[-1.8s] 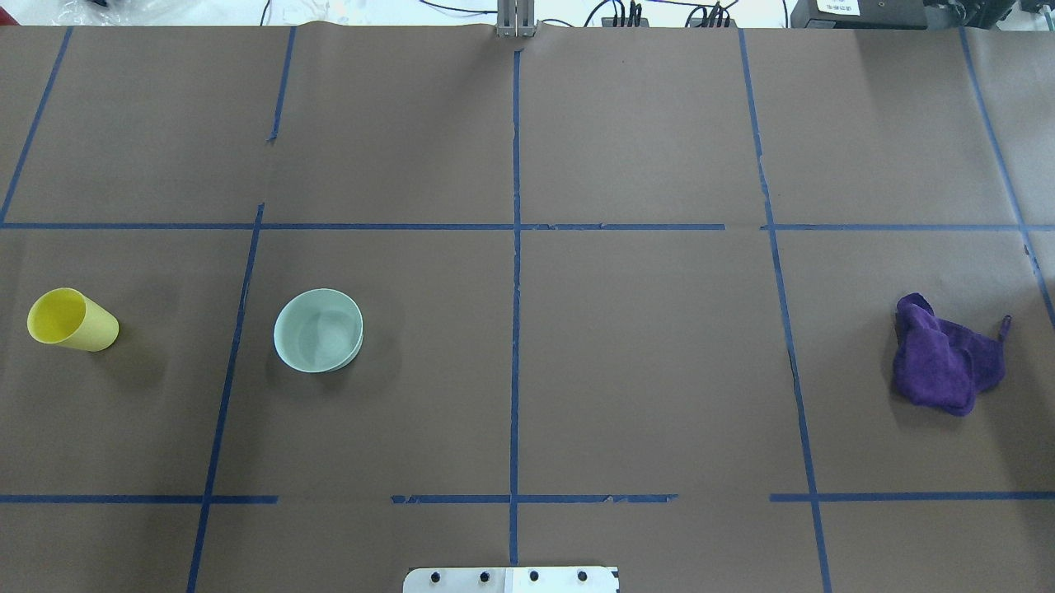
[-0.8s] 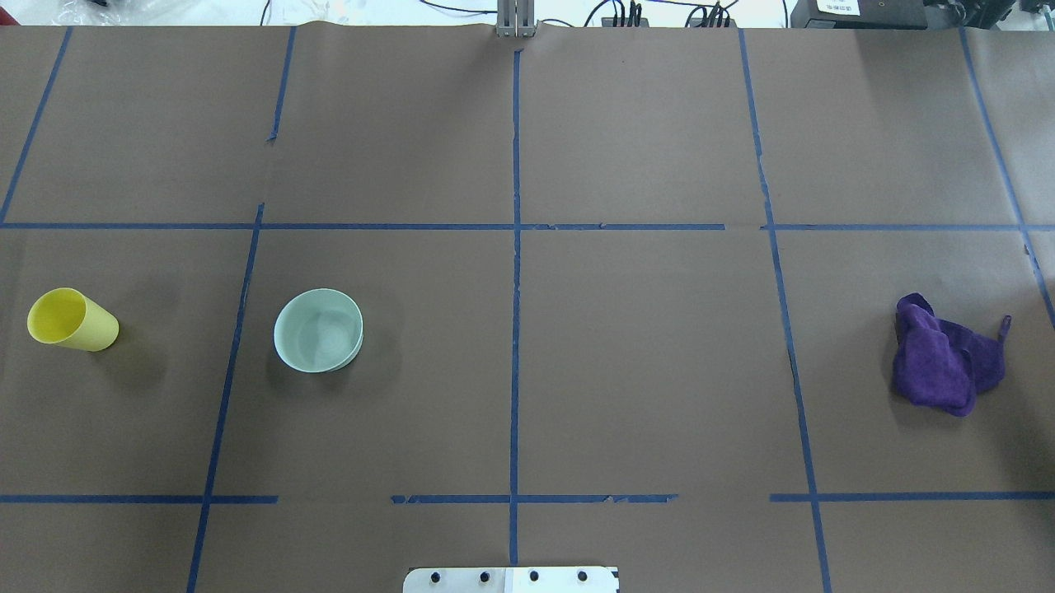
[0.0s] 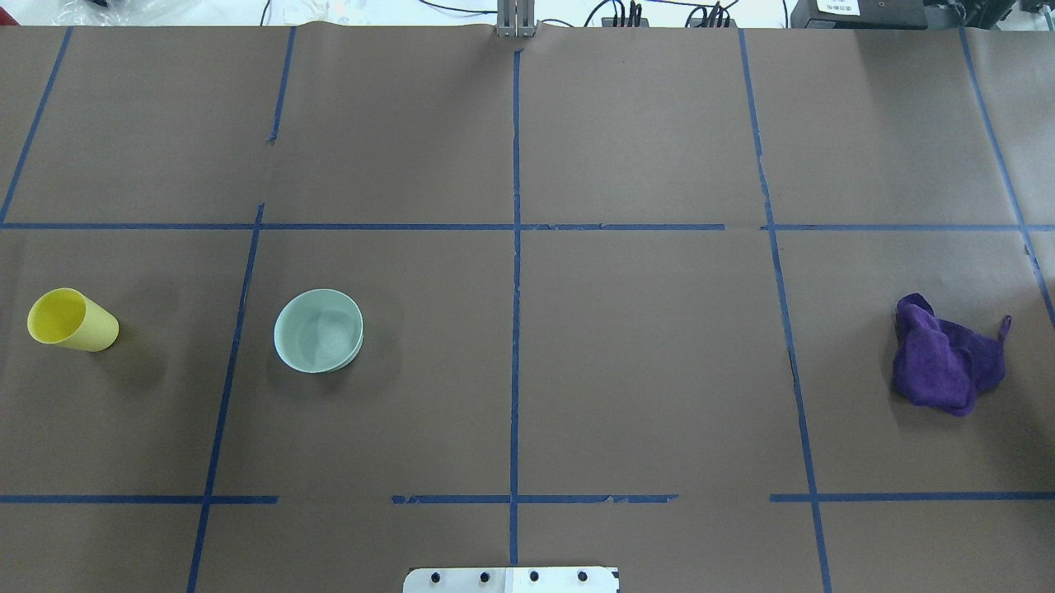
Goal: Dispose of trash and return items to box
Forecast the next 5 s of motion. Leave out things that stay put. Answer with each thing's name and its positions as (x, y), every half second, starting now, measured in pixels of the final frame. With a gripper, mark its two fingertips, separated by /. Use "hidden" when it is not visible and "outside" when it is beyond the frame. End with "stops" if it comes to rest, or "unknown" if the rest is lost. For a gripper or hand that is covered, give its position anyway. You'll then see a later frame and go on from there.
yellow cup: (73, 320) (73, 320) (73, 320) (74, 319) (47, 321) (5, 324) hidden hidden hidden hidden hidden
robot's left gripper: outside outside/(13, 252) (26, 300)/(61, 301) (38, 314)/(66, 315) (36, 328)/(37, 329) outside outside outside outside outside outside

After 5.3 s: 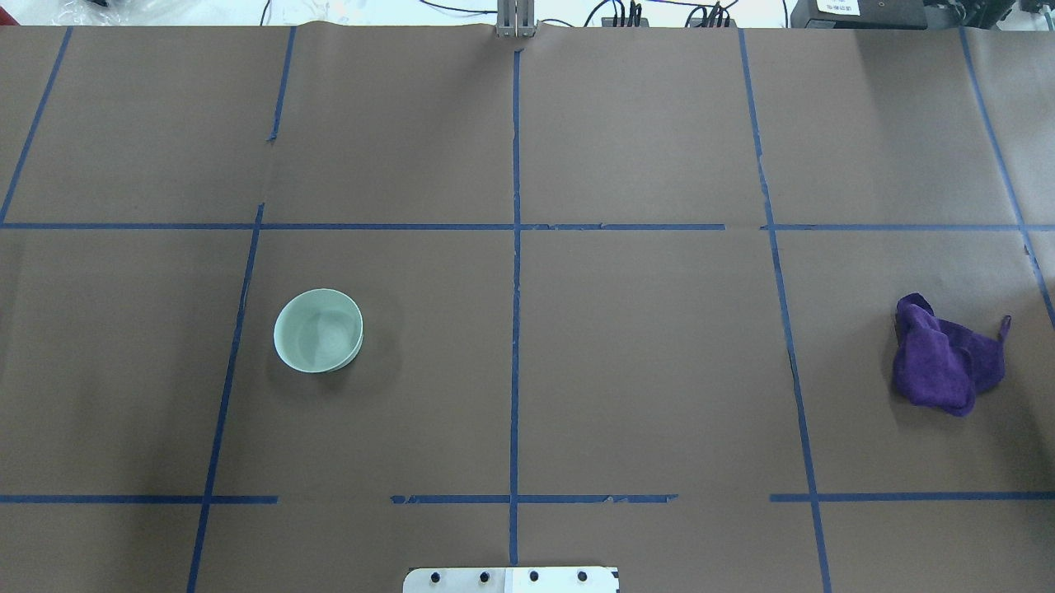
purple cloth: (946, 357) (946, 357) (946, 357) (953, 351) (979, 331) hidden hidden hidden hidden hidden hidden
robot's left gripper: outside outside outside outside outside outside outside outside (5, 195)/(61, 225) (178, 270)/(224, 291) (241, 300)/(281, 317)
robot's right gripper: outside (924, 253)/(984, 239) (894, 331)/(952, 318) (923, 351)/(946, 345) (1029, 296)/(1033, 294) outside outside outside outside outside outside

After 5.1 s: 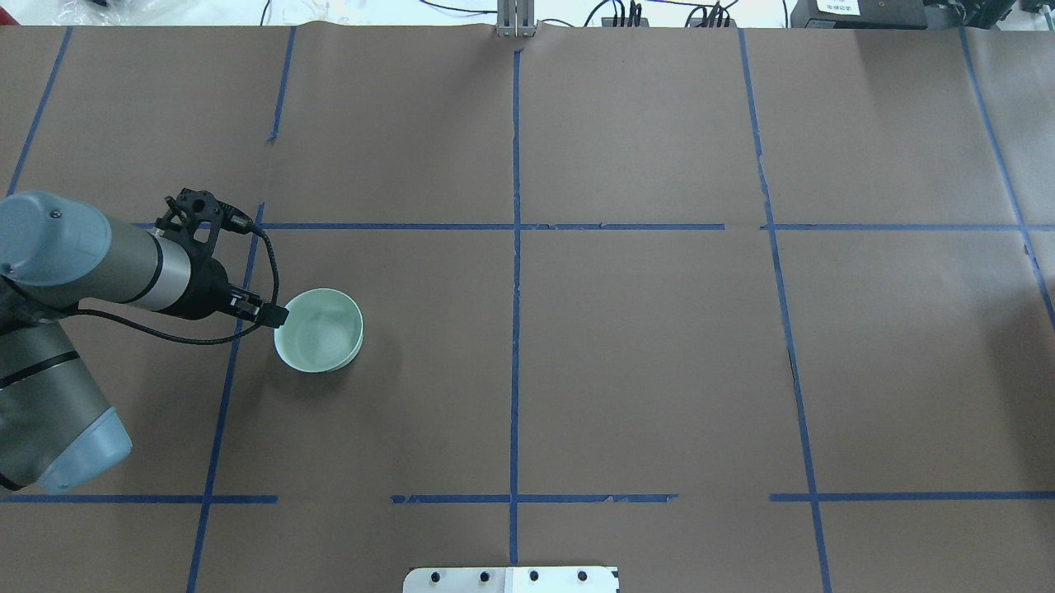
pale green bowl: (318, 331) (318, 331) (312, 327) (204, 256) (35, 198) hidden hidden hidden hidden hidden hidden
robot's left gripper: (245, 301)/(285, 318) (274, 314)/(295, 323) (282, 312)/(283, 313) (179, 224)/(180, 225) outside outside outside outside outside outside outside

